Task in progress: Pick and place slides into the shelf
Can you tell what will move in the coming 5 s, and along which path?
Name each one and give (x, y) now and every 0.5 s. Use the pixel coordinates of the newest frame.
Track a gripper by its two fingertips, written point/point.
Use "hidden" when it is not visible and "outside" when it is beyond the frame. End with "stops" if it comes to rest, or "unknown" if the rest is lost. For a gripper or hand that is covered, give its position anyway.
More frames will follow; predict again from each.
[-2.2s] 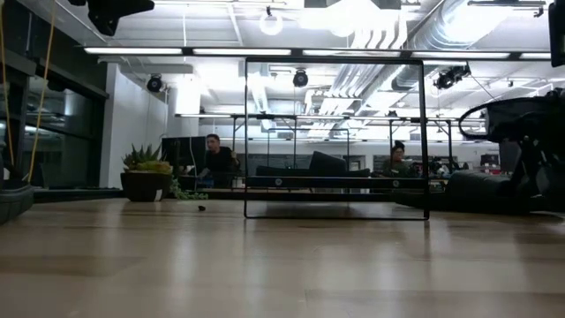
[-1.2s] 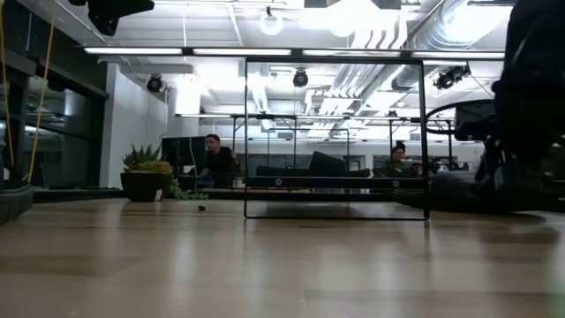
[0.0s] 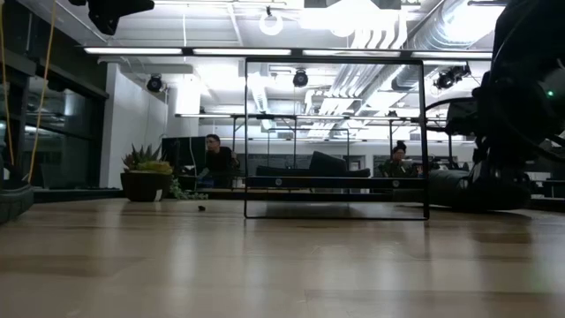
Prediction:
black slide sandal: (462, 189) (446, 169) (430, 143) (404, 104) (361, 64) (313, 30) (294, 21) (288, 29) stops
robot's left gripper: (154, 4)/outside (154, 3)/outside (159, 13)/(155, 4) (163, 24)/(158, 20) (164, 19)/(158, 15) (177, 29)/(169, 22) (198, 44)/(186, 35) (211, 56)/(199, 47) (208, 50)/(192, 39) (207, 58)/(192, 48) (206, 70)/(191, 63)
robot's right gripper: (471, 180)/(471, 180) (460, 148)/(460, 148) (441, 116)/(441, 116) (427, 78)/(427, 78) (374, 34)/(374, 34) outside outside outside outside stops

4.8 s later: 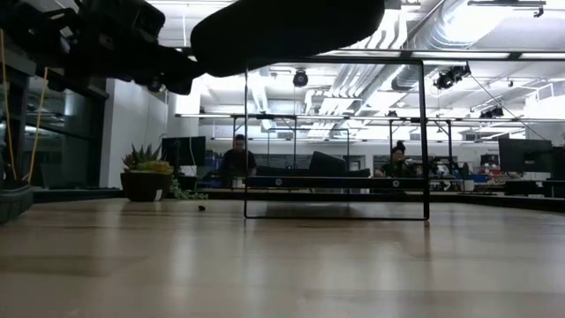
black slide sandal: (288, 32) (287, 31) (286, 28) (287, 31) (289, 35) (290, 39) (295, 41) (285, 86) (284, 94) (289, 103) (307, 134)
robot's left gripper: (205, 67)/(189, 58) (209, 63)/(195, 55) (208, 50)/(192, 40) (216, 42)/(199, 32) (235, 56)/(219, 46) (238, 66)/(229, 61) (238, 70)/(235, 68) (238, 101)/(237, 101) (238, 104)/(237, 106) (245, 91)/(243, 95) (267, 130)/(266, 135)
robot's right gripper: outside outside outside outside outside outside outside outside/(329, 1) (331, 6)/(335, 10) stops

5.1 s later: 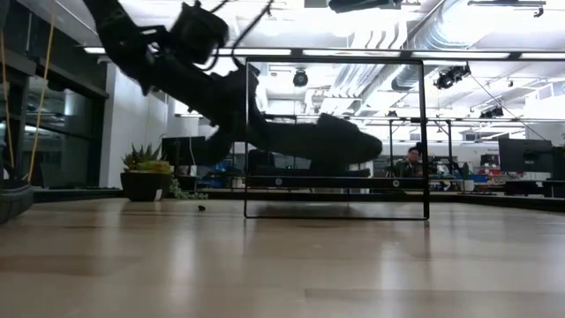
black slide sandal: (312, 141) (306, 158) (304, 160) (304, 162) (305, 167) stops
robot's left gripper: (274, 135)/(272, 141) (274, 151)/(272, 156) (272, 155)/(271, 159) (271, 154)/(268, 165) (264, 157)/(257, 179) (256, 160)/(250, 181) (250, 158)/(245, 179) (233, 141)/(230, 161) (217, 101)/(224, 117) (201, 78)/(206, 82) (187, 93)/(177, 80)
robot's right gripper: (331, 7)/(335, 10) (331, 8)/(335, 12) (331, 8)/(335, 12) (331, 8)/(335, 12) (331, 8)/(335, 12) (332, 9)/(335, 14) (333, 11)/(336, 16) (334, 14)/(338, 18) (335, 16)/(338, 20) (331, 8)/(334, 12) outside/(328, 1)

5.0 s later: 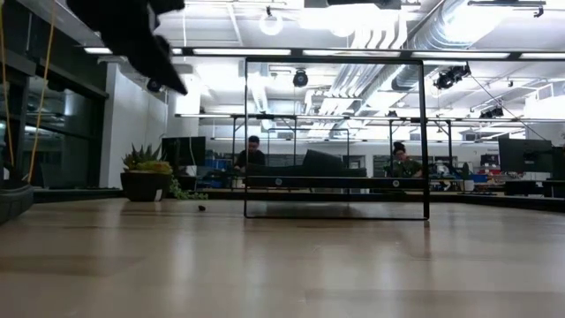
black slide sandal: (9, 200) (9, 200) (9, 200) (9, 200) (10, 184) (11, 157) (13, 130) (30, 81) (72, 49) (128, 54) (156, 47)
robot's left gripper: (187, 93)/(177, 80) (125, 129)/(116, 112) (38, 123)/outside outside outside outside outside outside (55, 20)/(55, 19) (115, 44)/(115, 43) (127, 27)/(127, 27)
robot's right gripper: outside/(328, 1) outside/(333, 8) outside/(343, 11) outside outside outside outside outside outside outside outside

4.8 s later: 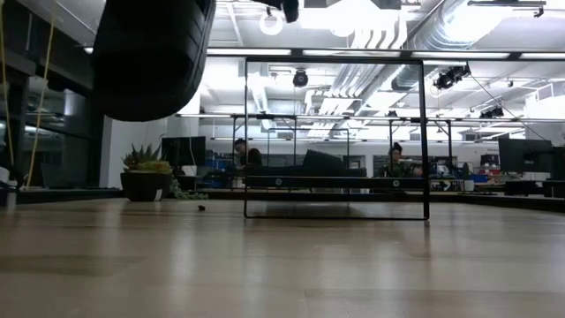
black slide sandal: (153, 49) (160, 45) (165, 41) (176, 39) (184, 37) (170, 35) (150, 42) (169, 75) (199, 56) (238, 44) (278, 53)
robot's left gripper: (131, 33)/(131, 32) (142, 19)/(141, 19) (148, 17)/(148, 16) (156, 14)/(155, 13) outside (162, 4)/(161, 3) (132, 21)/(131, 21) (150, 38)/(123, 25) (175, 8)/(161, 6) outside outside
robot's right gripper: outside outside outside outside outside outside outside outside outside (284, 10)/(284, 11) (343, 23)/(343, 23)

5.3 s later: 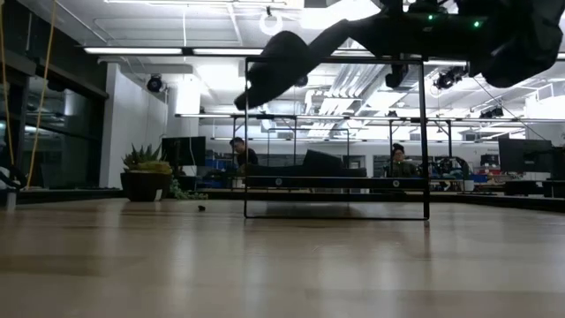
black slide sandal: (291, 65) (371, 146) (451, 179) (461, 185) (461, 185) (461, 185) (454, 185) (454, 177) (444, 148) (422, 114) (406, 102)
black metal shelf: (335, 140) (335, 140) (335, 140) (335, 140) (335, 140) (335, 140) (328, 140) (320, 140) (316, 140) stops
robot's left gripper: outside outside outside/(170, 2) (167, 24)/(170, 31) (177, 33)/(182, 39) (176, 41)/(180, 47) stops
robot's right gripper: (347, 27)/(347, 27) (347, 21)/(347, 22) (333, 17)/(333, 17) (355, 65)/(355, 65) (430, 97)/(430, 99) (459, 124)/(466, 136) (447, 148)/(454, 165) (450, 173)/(451, 175) (428, 133)/(428, 133) (408, 82)/(408, 83) (377, 77)/(377, 77)

